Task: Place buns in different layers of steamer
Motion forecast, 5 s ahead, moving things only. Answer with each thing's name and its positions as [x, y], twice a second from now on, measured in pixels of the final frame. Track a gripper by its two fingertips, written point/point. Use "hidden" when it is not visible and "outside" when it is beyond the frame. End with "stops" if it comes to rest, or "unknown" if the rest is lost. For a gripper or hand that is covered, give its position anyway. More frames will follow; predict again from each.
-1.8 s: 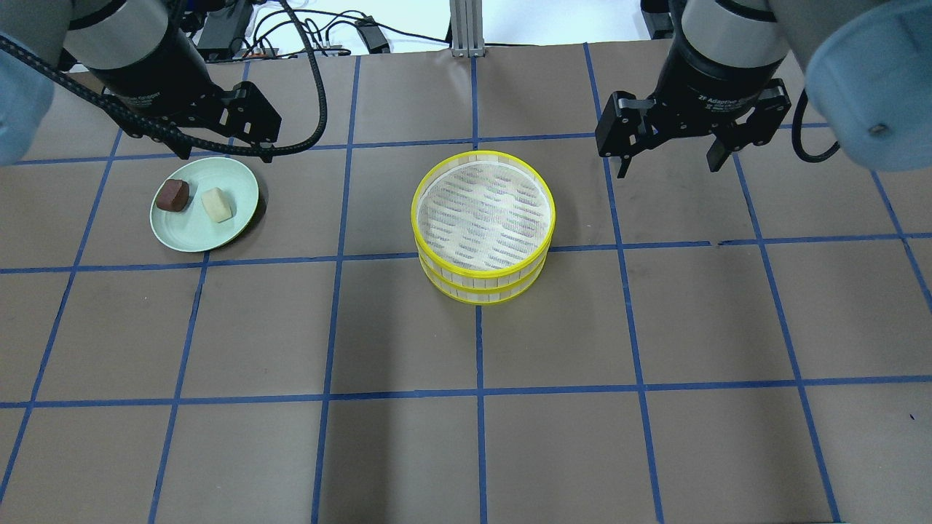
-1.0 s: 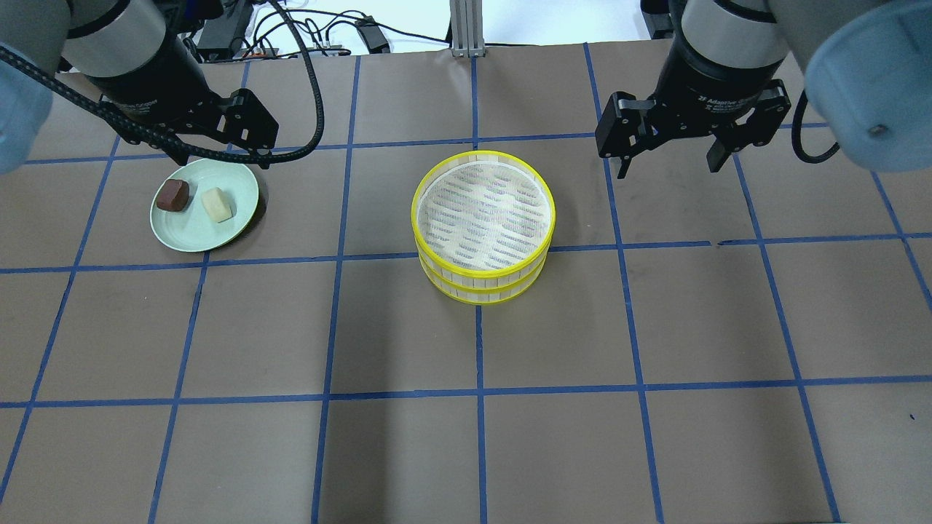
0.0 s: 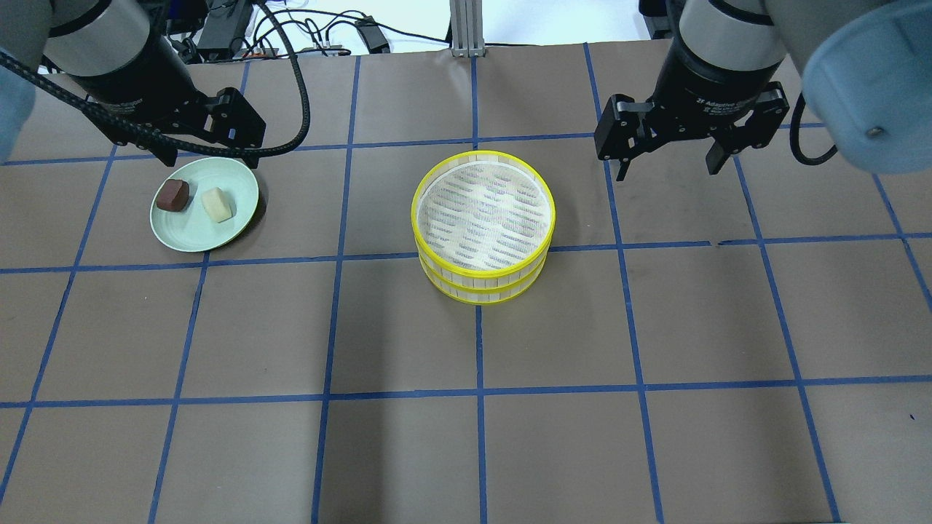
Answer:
white bun: [217, 205] [217, 205] [217, 205] [217, 205] [217, 205] [217, 206] [217, 206] [213, 183] [245, 161] hidden [459, 198]
yellow-rimmed steamer layer: [484, 220] [484, 220] [484, 220] [484, 220] [484, 220] [485, 217] [499, 207] [585, 200] [643, 199] stops
robot's left gripper: [180, 161]/[255, 162] [154, 169]/[229, 166] [106, 191]/[174, 178] [141, 194]/[199, 181] [175, 199]/[226, 187] [193, 211]/[240, 200] [200, 218]/[238, 208] [203, 193]/[213, 191] [242, 158]/[247, 157] [345, 158]/[349, 156] [437, 185]/[442, 183]
robot's right gripper: [621, 172]/[705, 167] [620, 172]/[704, 167] [595, 168]/[672, 163] [542, 186]/[601, 183] [535, 212]/[576, 211] [552, 221]/[557, 220] [570, 199]/[576, 199] [674, 183]/[679, 182] [726, 189]/[732, 188] stops

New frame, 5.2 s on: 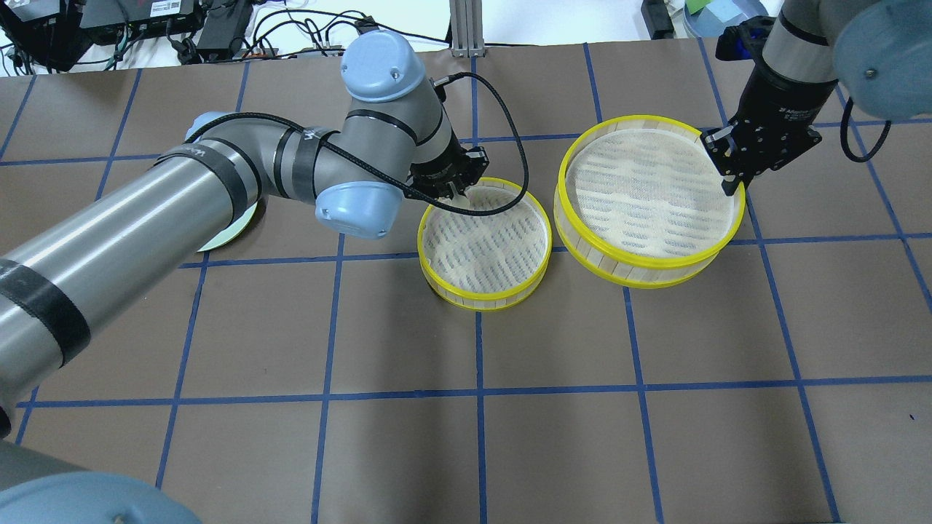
white bun: [459, 198] [479, 227] [471, 252] [465, 258] hidden hidden hidden hidden hidden hidden hidden
yellow-rimmed steamer layer: [648, 201] [646, 202] [641, 202] [584, 205] [520, 212] [489, 218] [486, 222] [485, 225] stops
robot's left gripper: [458, 197]/[462, 195] [459, 216]/[491, 203] [444, 215]/[495, 194] [361, 181]/[413, 162] [236, 162]/[292, 159] [168, 181]/[221, 185] [144, 193]/[192, 203] [145, 192]/[189, 205] [155, 185]/[197, 199] [159, 189]/[199, 201] [168, 193]/[193, 201]
robot's right gripper: [728, 189]/[734, 189] [726, 190]/[732, 190] [722, 191]/[728, 191] [661, 195]/[667, 194] [581, 208]/[586, 208] [556, 218]/[561, 218] [554, 221]/[560, 221] [554, 225]/[559, 225] [554, 226]/[559, 226] [549, 228]/[554, 228] [545, 224]/[564, 224]

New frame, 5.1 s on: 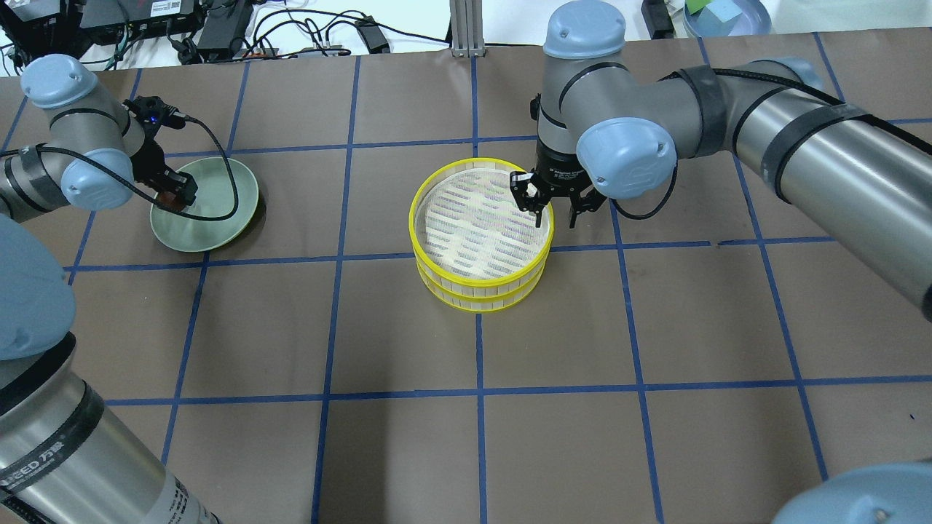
brown bun: [173, 195] [176, 182] [203, 160] [301, 132] [405, 157] [475, 196] [469, 206] [479, 213] stops
robot's left gripper: [168, 193]/[193, 201] [174, 189]/[182, 192] [203, 154]/[211, 155] [298, 120]/[303, 120] [421, 144]/[427, 143] [478, 191]/[492, 186] [444, 200]/[495, 182] [423, 183]/[480, 167] [327, 140]/[385, 133] [225, 137]/[289, 126] [180, 143]/[252, 140]
robot's right gripper: [543, 220]/[568, 221] [556, 182]/[626, 186] [605, 150]/[689, 159] [612, 161]/[696, 164] stops

